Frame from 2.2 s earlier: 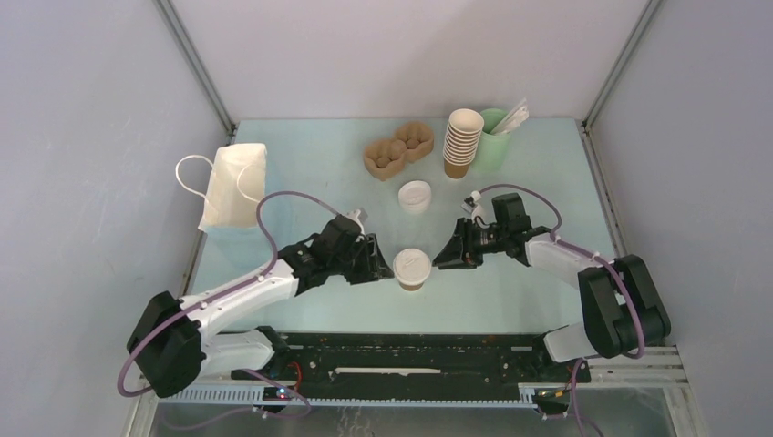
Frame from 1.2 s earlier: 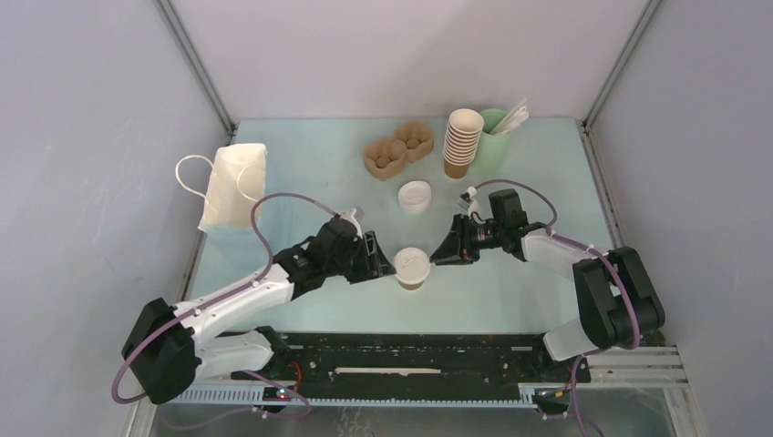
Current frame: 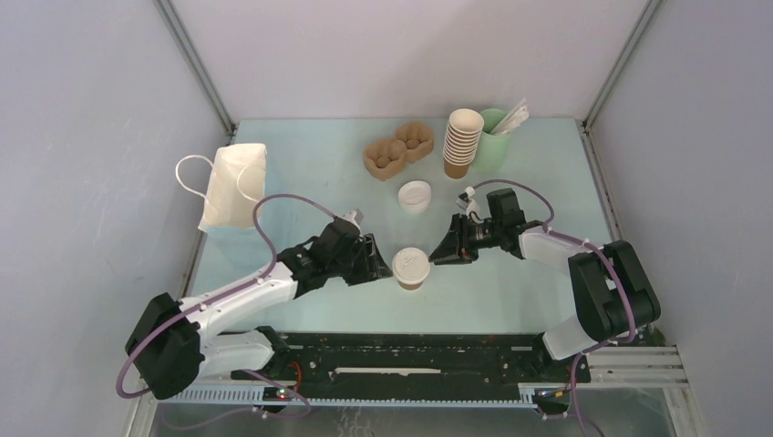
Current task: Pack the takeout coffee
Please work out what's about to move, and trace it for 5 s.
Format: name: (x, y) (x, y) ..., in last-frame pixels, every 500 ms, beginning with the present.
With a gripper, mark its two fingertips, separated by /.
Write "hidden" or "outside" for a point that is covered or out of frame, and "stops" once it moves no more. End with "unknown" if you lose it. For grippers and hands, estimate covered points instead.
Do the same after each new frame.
robot's left gripper: (376, 276)/(391, 272) (375, 277)/(392, 273) (374, 277)/(392, 272) (373, 277)/(391, 272) (372, 272)/(391, 267) (374, 272)/(392, 267) (377, 272)/(392, 268) (377, 270)/(392, 267) (372, 266)/(389, 264) (365, 266)/(388, 263) (382, 260)/(401, 257)

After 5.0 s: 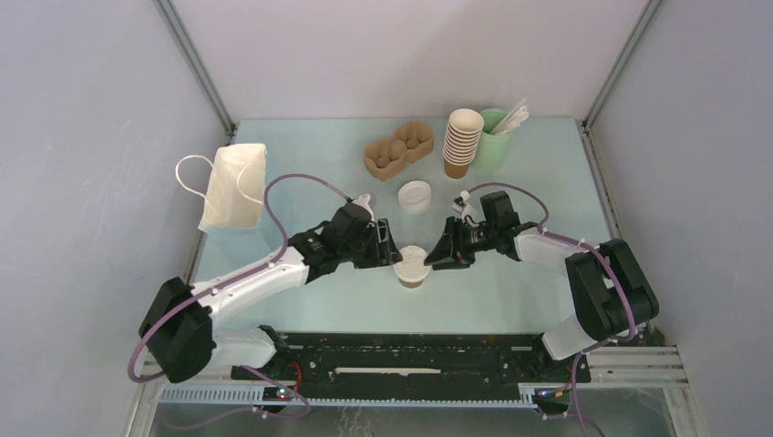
robot's left gripper: (382, 259)/(401, 257) (390, 263)/(403, 261) (388, 264)/(401, 262) (388, 264)/(401, 262) (388, 264)/(401, 262) (389, 264)/(402, 262) (382, 267)/(400, 264) (386, 264)/(403, 262) (383, 263)/(403, 261) (372, 247)/(402, 246) (323, 221)/(352, 228)
robot's right gripper: (424, 262)/(432, 267) (423, 262)/(429, 266) (418, 248)/(429, 255) (414, 246)/(420, 251) (414, 245)/(423, 252) (413, 246)/(425, 253) (416, 263)/(432, 268) (417, 269)/(427, 273) (419, 267)/(431, 271) (418, 252)/(442, 250) (400, 263)/(429, 247)

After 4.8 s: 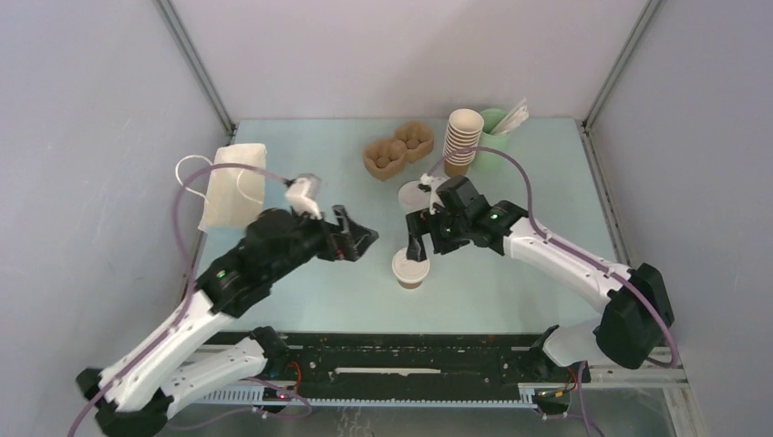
lidded paper coffee cup: (411, 268) (411, 268) (411, 268) (411, 267) (412, 266) (474, 241) (517, 226) (521, 223) (521, 222) hidden hidden
robot's left gripper: (346, 230)/(376, 233) (318, 224)/(348, 232) (315, 226)/(345, 234) (317, 225)/(347, 233) (318, 225)/(348, 233) (320, 225)/(350, 233) (321, 229)/(351, 238) (320, 230)/(350, 240) (323, 225)/(356, 233) (369, 186)/(398, 194) (379, 153)/(399, 159)
robot's right gripper: (408, 257)/(436, 246) (400, 269)/(429, 251) (397, 269)/(425, 251) (396, 272)/(424, 254) (398, 270)/(423, 254) (451, 243)/(479, 238) (510, 214)/(538, 220) (507, 213)/(540, 220) (499, 188)/(536, 191) (467, 224)/(501, 220) (466, 235)/(497, 231)

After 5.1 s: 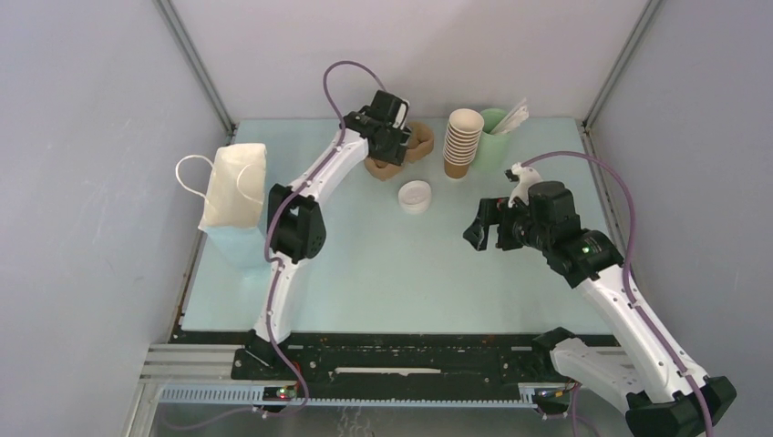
robot's left gripper: (379, 156)/(400, 162) (389, 163)/(404, 167) (388, 161)/(401, 164) (391, 163)/(396, 165) (392, 163)/(396, 164) (392, 158)/(396, 159) (402, 150)/(405, 152) (396, 147)/(401, 150) (386, 157)/(405, 162) (394, 174)/(408, 178) (400, 175)/(407, 177)

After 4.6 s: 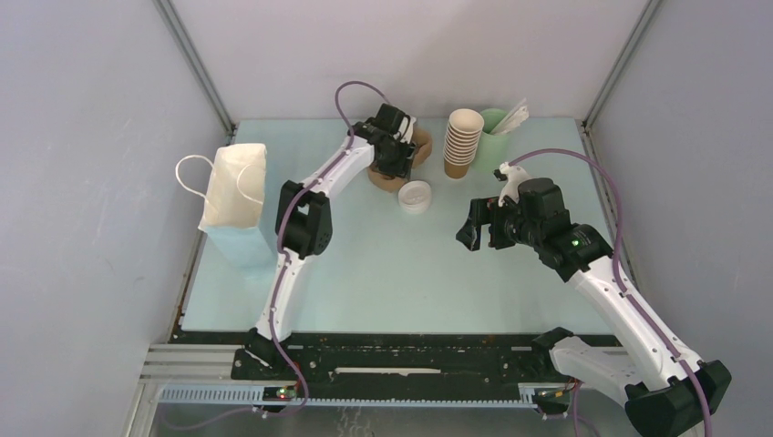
robot's left gripper: (395, 175)/(409, 178) (400, 175)/(407, 176) (399, 174)/(408, 175) (402, 175)/(408, 176) (400, 173)/(406, 174) (399, 173)/(405, 173) (399, 173)/(406, 173) (399, 174)/(405, 174) (398, 170)/(402, 170) (393, 161)/(397, 161) (404, 162)/(407, 164)

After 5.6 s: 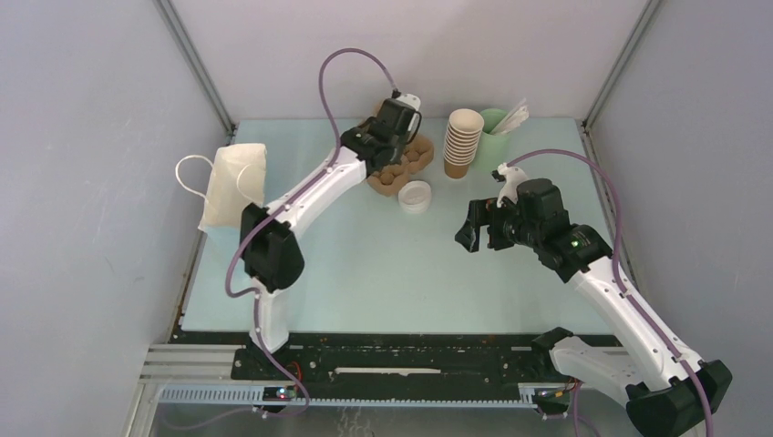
brown pulp cup carrier: (380, 133) (366, 169) (376, 200) (380, 204) (389, 216) (398, 233) (400, 244) (390, 248) (375, 255) stops
robot's left gripper: (386, 148)/(390, 149) (359, 207)/(362, 209) (366, 236)/(369, 238) (372, 237)/(375, 239) (361, 235)/(384, 246) (344, 208)/(373, 213) (381, 213)/(384, 213) (381, 215)/(381, 215) (375, 225)/(375, 225) stops
robot's right gripper: (456, 237)/(485, 231) (449, 239)/(477, 232) (418, 196)/(442, 207) (402, 199)/(417, 211) (404, 201)/(404, 201) (418, 211)/(418, 211) (416, 217)/(416, 217) (422, 227)/(439, 221) (394, 277)/(397, 237) (372, 269)/(375, 236) (373, 270)/(378, 239)

